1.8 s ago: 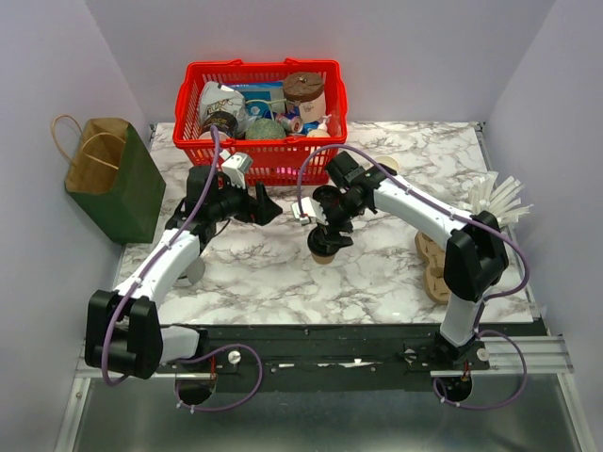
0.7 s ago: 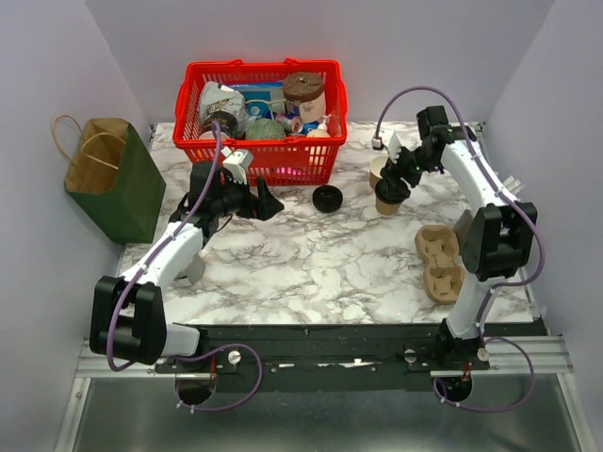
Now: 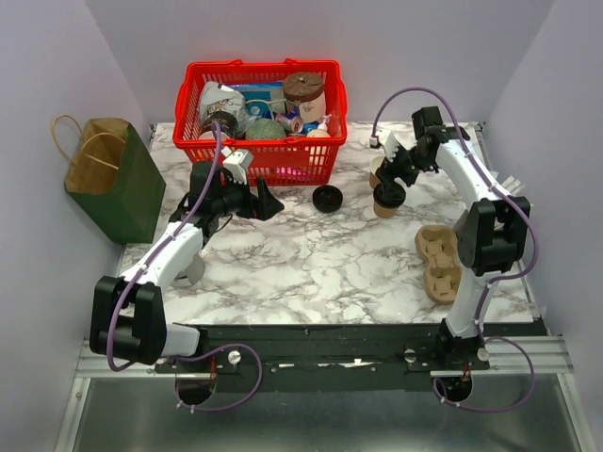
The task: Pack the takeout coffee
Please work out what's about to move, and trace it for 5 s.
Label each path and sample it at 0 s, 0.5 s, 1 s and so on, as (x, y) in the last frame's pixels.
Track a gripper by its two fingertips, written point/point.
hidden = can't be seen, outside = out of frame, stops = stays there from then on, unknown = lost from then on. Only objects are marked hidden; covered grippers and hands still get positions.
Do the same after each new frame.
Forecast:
robot's right gripper: (384, 197)/(394, 177) (402, 209)/(420, 191) (432, 264)/(449, 259) (435, 259)/(452, 256) (435, 261)/(451, 258) (437, 261)/(450, 259) (440, 261)/(450, 260) (442, 259)/(451, 257) (445, 252)/(454, 249) (440, 250)/(448, 248) (440, 263)/(448, 260)

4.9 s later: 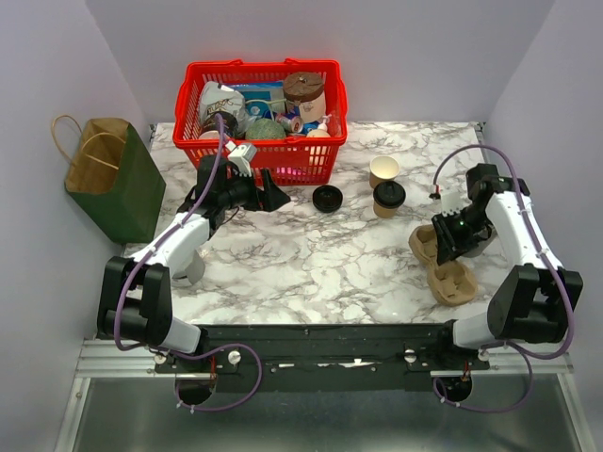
cardboard cup carrier: (443, 265) (443, 265) (444, 266) (430, 260) (414, 252) (379, 256) (377, 258) (388, 257) (384, 263) stops
cardboard cup carrier stack: (443, 266) (443, 267) (444, 268) (439, 267) (432, 265) (430, 264) (435, 263) (444, 262) stops
robot's left gripper: (268, 194)/(289, 197) (269, 195)/(290, 198) (270, 197)/(291, 200) (272, 198)/(293, 201) (273, 198)/(293, 201) (272, 177)/(293, 184) (264, 175)/(287, 185) (262, 181)/(284, 190) (241, 156)/(266, 168) (93, 98)/(137, 101) (59, 136)/(98, 137)
robot's right gripper: (440, 261)/(449, 259) (433, 264)/(440, 261) (444, 264)/(452, 260) (435, 255)/(443, 252) (435, 246)/(442, 241) (369, 260)/(372, 253) (367, 259)/(372, 253) (388, 252)/(394, 247) (380, 260)/(396, 248) (363, 212)/(378, 197) (358, 214)/(371, 200)

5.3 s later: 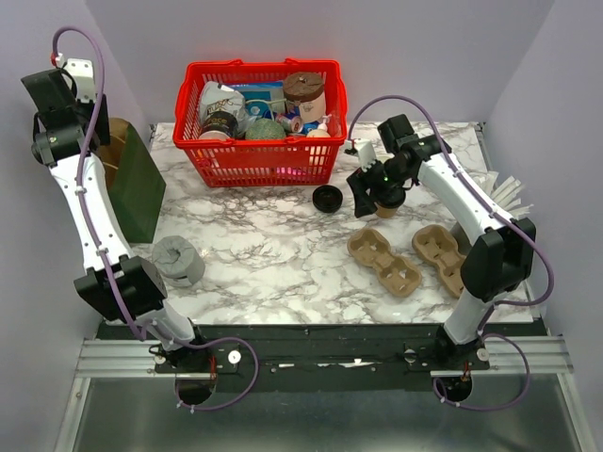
green paper bag: (117, 181) (123, 181) (150, 185) (164, 189) (202, 197) (223, 208) (240, 232) (258, 231) (253, 227) stops
robot's left gripper: (67, 130)/(96, 131) (111, 145)/(111, 145) (168, 164)/(168, 164) (169, 175)/(169, 175) (241, 195)/(244, 199) (224, 177)/(238, 200) (218, 191)/(231, 211) (222, 219)/(222, 251) (264, 244)/(252, 276) (283, 255)/(259, 275) (286, 278)/(261, 286)
robot's right gripper: (357, 215)/(370, 201) (357, 215)/(370, 201) (357, 215)/(371, 200) (355, 209)/(369, 195) (353, 204)/(366, 190) (352, 205)/(365, 191) (319, 207)/(325, 185) (324, 221)/(330, 199) (338, 235)/(347, 211) (342, 229)/(353, 205) (345, 233)/(357, 207)

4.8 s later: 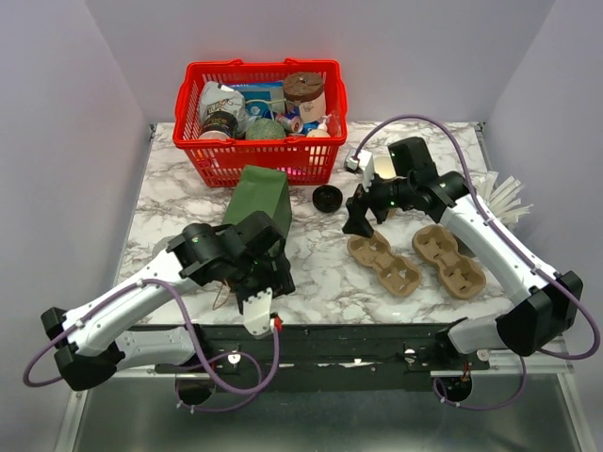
green paper bag: (253, 227) (252, 226) (249, 224) (248, 224) (260, 227) (271, 225) (281, 224) (288, 223) (288, 222) (286, 221) (283, 219)
robot's left gripper: (289, 267)/(262, 280) (285, 278)/(258, 285) (266, 272)/(255, 276) (266, 254)/(266, 254) (256, 210)/(256, 210) (264, 212)/(264, 212) (258, 213)/(258, 213) (263, 209)/(263, 209) (262, 207)/(262, 207) (258, 206)/(258, 206) (254, 205)/(254, 205)
robot's right gripper: (343, 229)/(355, 204) (347, 234)/(359, 208) (346, 231)/(358, 206) (342, 227)/(354, 203) (346, 224)/(357, 200) (344, 221)/(355, 198) (366, 245)/(371, 218) (375, 257)/(385, 240) (378, 263)/(391, 249) stops

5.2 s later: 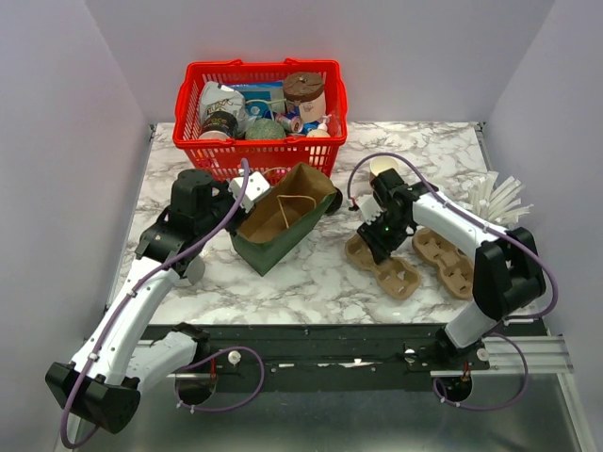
cardboard cup carrier: (383, 266) (383, 266) (383, 267) (386, 268) (378, 213) (342, 147) (321, 169) (304, 200) (295, 206) (297, 214) (296, 220)
robot's left gripper: (253, 206)/(253, 206) (250, 206)/(250, 206) (249, 206)/(249, 206) (249, 206)/(249, 206) (250, 204)/(250, 204) (251, 201)/(251, 201) (256, 195)/(256, 195) (258, 197)/(258, 197) (258, 199)/(258, 199) (260, 196)/(265, 202) (266, 208)/(266, 208)
robot's right gripper: (376, 262)/(385, 253) (374, 266)/(383, 256) (376, 270)/(385, 260) (381, 269)/(387, 262) (379, 229)/(384, 221) (346, 138)/(351, 124) (326, 193)/(324, 177) (308, 209)/(305, 193) (299, 214)/(296, 200) (302, 222)/(299, 208) (305, 229)/(302, 215)

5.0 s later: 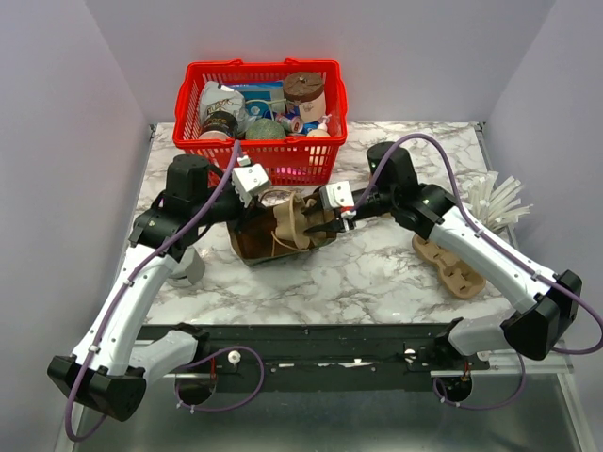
cardboard cup carrier: (296, 220) (292, 218) (291, 231) (286, 238) (284, 239) (287, 240) (292, 238) (289, 234) (290, 233) hidden (293, 231)
robot's left gripper: (266, 208)/(266, 208) (268, 213)/(268, 213) (267, 212)/(267, 212) (269, 213)/(269, 213) (269, 215)/(269, 215) (269, 217)/(269, 217) (266, 219)/(266, 219) (265, 223)/(265, 223) (265, 224)/(265, 224) (262, 220)/(262, 220) (270, 216)/(270, 216)

